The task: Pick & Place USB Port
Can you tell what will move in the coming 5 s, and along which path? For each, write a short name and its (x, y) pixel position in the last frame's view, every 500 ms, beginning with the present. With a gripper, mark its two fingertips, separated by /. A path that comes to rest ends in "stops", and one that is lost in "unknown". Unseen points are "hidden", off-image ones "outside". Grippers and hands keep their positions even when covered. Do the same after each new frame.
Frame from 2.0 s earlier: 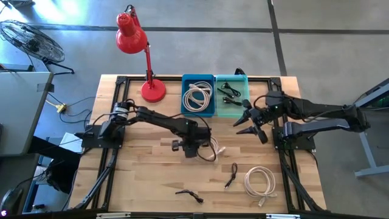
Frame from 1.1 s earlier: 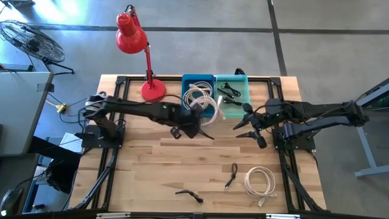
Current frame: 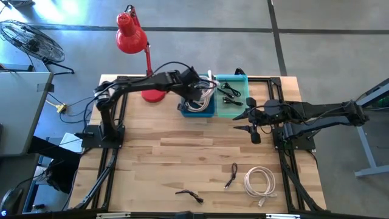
robot's left gripper: (197, 97)/(197, 98) (196, 100)/(195, 101) (192, 101)/(192, 103) (194, 93)/(193, 99) (195, 102)/(193, 108) (183, 114)/(179, 119) (173, 109)/(171, 115) (167, 112)/(164, 119) (166, 120)/(164, 127) (166, 123)/(164, 130) (165, 112)/(163, 119)
robot's right gripper: (234, 127)/(233, 120) (234, 126)/(234, 119) (233, 126)/(233, 119) (234, 129)/(234, 122) (236, 135)/(235, 128) (236, 145)/(234, 138) (236, 166)/(232, 160) (236, 171)/(232, 165) (236, 178)/(232, 173) (232, 173)/(230, 170) (230, 152)/(229, 151)

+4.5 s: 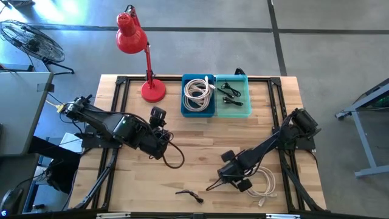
coiled white cable: (260, 184) (260, 184) (260, 184) (260, 184) (260, 184) (260, 184) (260, 184) (260, 184) (260, 185) (259, 187) (252, 178)
robot's left gripper: (166, 123)/(164, 130) (165, 112)/(163, 119) (165, 119)/(161, 124) (164, 120)/(160, 125) (164, 120)/(160, 125) (165, 120)/(162, 126) (162, 117)/(158, 123) (155, 116)/(152, 122) (158, 120)/(154, 126) (160, 123)/(157, 129) (176, 131)/(173, 137)
robot's right gripper: (232, 173)/(230, 170) (230, 152)/(229, 151) (235, 111)/(235, 110) (237, 90)/(238, 89) (234, 99)/(234, 99) (233, 102)/(235, 97) (251, 115)/(253, 110) (258, 156)/(259, 150) (257, 171)/(258, 166) (258, 173)/(258, 168) (255, 163)/(255, 162)

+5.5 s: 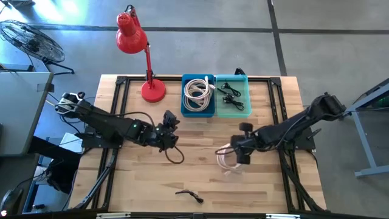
coiled white cable: (230, 158) (218, 150) (211, 142) stops
robot's left gripper: (180, 122)/(178, 127) (190, 131)/(187, 134) (197, 132)/(194, 134) (198, 128)/(196, 132) (200, 133)/(195, 138) (199, 138)/(194, 143) (203, 141)/(197, 144) (198, 138)/(193, 141) (200, 145)/(195, 148) (205, 143)/(200, 149) (208, 140)/(205, 143)
robot's right gripper: (236, 144)/(236, 144) (222, 135)/(222, 135) (214, 127)/(214, 126) (214, 128)/(214, 127) stops

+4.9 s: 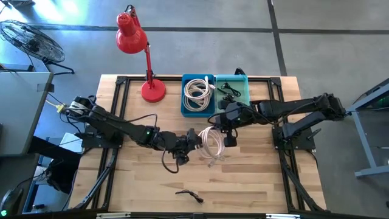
coiled white cable: (210, 144) (207, 142) (201, 129) (198, 109) (199, 96) stops
robot's left gripper: (208, 143)/(204, 147) (205, 133)/(205, 133) (201, 123)/(201, 123) (195, 93)/(195, 93) (190, 83)/(190, 83) (190, 92)/(190, 92) (195, 91)/(195, 91) (202, 84)/(199, 87) (192, 92)/(187, 97) (188, 144)/(182, 149) (187, 164)/(184, 172)
robot's right gripper: (211, 128)/(211, 128) (212, 133)/(212, 130) (215, 125)/(216, 116) (229, 118)/(231, 110) (230, 122)/(232, 115) (228, 122)/(230, 115) (228, 123)/(230, 115) (230, 124)/(232, 116) (232, 124)/(234, 117) (232, 127)/(234, 119) (232, 133)/(234, 125)

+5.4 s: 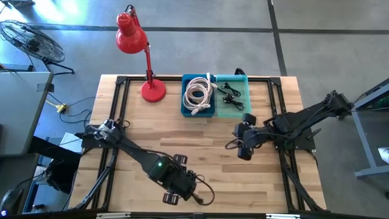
short black USB cable: (190, 195) (190, 195) (190, 195) (190, 195) (190, 195) (190, 195) (190, 195) (191, 196) (192, 197) hidden (224, 185)
robot's left gripper: (184, 177)/(182, 185) (185, 184)/(184, 192) (183, 189)/(181, 197) (185, 185)/(184, 194) (184, 188)/(183, 195) (186, 187)/(184, 195) (186, 189)/(184, 196) (187, 190)/(186, 198) (187, 195)/(187, 196) (194, 181)/(194, 181) (214, 168)/(214, 168)
robot's right gripper: (232, 142)/(233, 134) (231, 153)/(231, 144) (234, 161)/(234, 153) (239, 168)/(238, 159) (240, 169)/(239, 160) (238, 174)/(237, 165) (237, 177)/(235, 169) (240, 183)/(238, 174) (242, 187)/(240, 177) (243, 188)/(241, 178) (244, 190)/(241, 181)

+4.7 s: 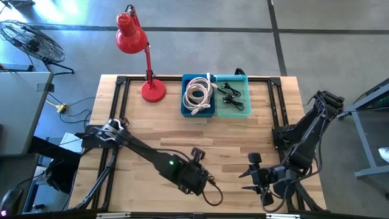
short black USB cable: hidden (224, 185) (227, 187) (226, 187) (225, 187) (225, 186) (227, 186) (228, 181) (233, 164) (238, 147) (235, 95)
robot's left gripper: (201, 170)/(201, 170) (221, 177)/(221, 177) (223, 180)/(223, 180) (223, 178)/(223, 178) (223, 177)/(223, 177) (223, 176)/(223, 176) (222, 177)/(222, 177) (223, 175)/(222, 177) (224, 171)/(223, 173) (221, 168)/(219, 170) (200, 136)/(199, 138)
robot's right gripper: (243, 187)/(240, 178) (243, 191)/(241, 183) (229, 180)/(230, 173) (228, 180)/(229, 175) (226, 188)/(227, 184) (224, 181)/(226, 178) (224, 179)/(227, 175) (226, 173)/(226, 173) (232, 174)/(232, 174) (235, 150)/(235, 150) (237, 79)/(237, 79)

